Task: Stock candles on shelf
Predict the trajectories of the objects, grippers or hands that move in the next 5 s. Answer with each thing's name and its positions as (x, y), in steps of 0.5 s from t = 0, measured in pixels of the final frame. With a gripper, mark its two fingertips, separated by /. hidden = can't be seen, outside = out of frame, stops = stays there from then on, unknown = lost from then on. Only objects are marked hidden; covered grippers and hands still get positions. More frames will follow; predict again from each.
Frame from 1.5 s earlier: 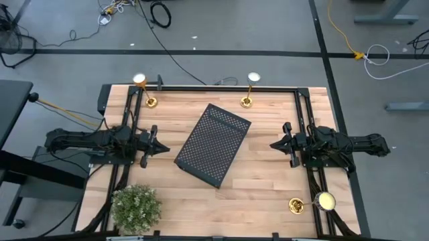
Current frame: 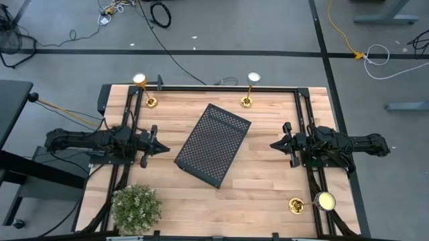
robot's right gripper: (270, 146)/(270, 145) (270, 146)/(270, 145) (270, 146)/(270, 145) (270, 146)/(270, 145) (270, 146)/(270, 145) (270, 146)/(270, 145) (270, 146)/(270, 145) (270, 146)/(270, 145) (270, 146)/(270, 145) (271, 144)/(271, 143) (277, 128)/(277, 128)

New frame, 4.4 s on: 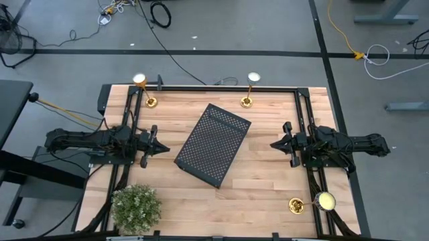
robot's right gripper: (270, 146)/(270, 145) (275, 130)/(276, 129) (279, 119)/(279, 118) (282, 111)/(282, 110) (283, 104)/(283, 103) (283, 98)/(283, 97) (281, 100)/(281, 99) (281, 101)/(281, 100) (279, 104)/(279, 103) (280, 97)/(280, 96) (272, 97)/(272, 96)

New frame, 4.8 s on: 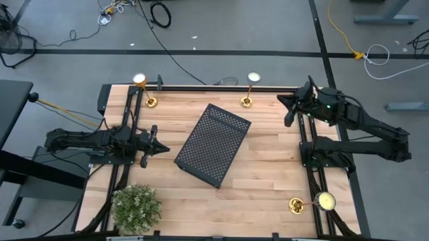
robot's right gripper: (275, 97)/(276, 96) (267, 99)/(268, 97) (262, 99)/(270, 92) (259, 104)/(268, 94) (255, 98)/(266, 89) (256, 89)/(268, 81) (253, 75)/(266, 67) (248, 74)/(261, 66) (248, 77)/(262, 69) (247, 76)/(260, 66) (245, 74)/(258, 64)

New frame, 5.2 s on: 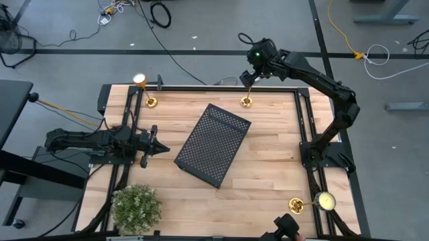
robot's right gripper: (244, 75)/(256, 65) (248, 71)/(264, 62) (246, 75)/(260, 65) (246, 81)/(260, 72) (247, 80)/(261, 71) (247, 79)/(261, 70) (246, 79)/(260, 71) (246, 82)/(259, 73) (245, 84)/(258, 75) stops

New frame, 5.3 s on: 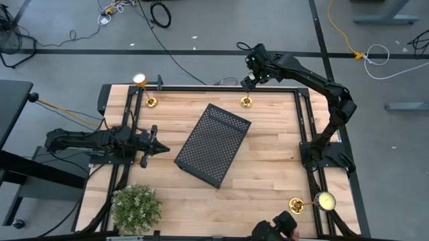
white candle in glass cup: (253, 79) (255, 76) (254, 77) (246, 88) (237, 101) (233, 108) (224, 113) (220, 112) (217, 111) (213, 114) (212, 115)
robot's right gripper: (247, 83)/(257, 76) (248, 82)/(258, 75) (248, 81)/(257, 74) (239, 94)/(247, 84) (233, 108)/(238, 96) (230, 116)/(234, 103) (221, 120)/(224, 107) (214, 118)/(218, 106) (213, 115)/(217, 103) (210, 121)/(214, 110) (211, 120)/(215, 108)

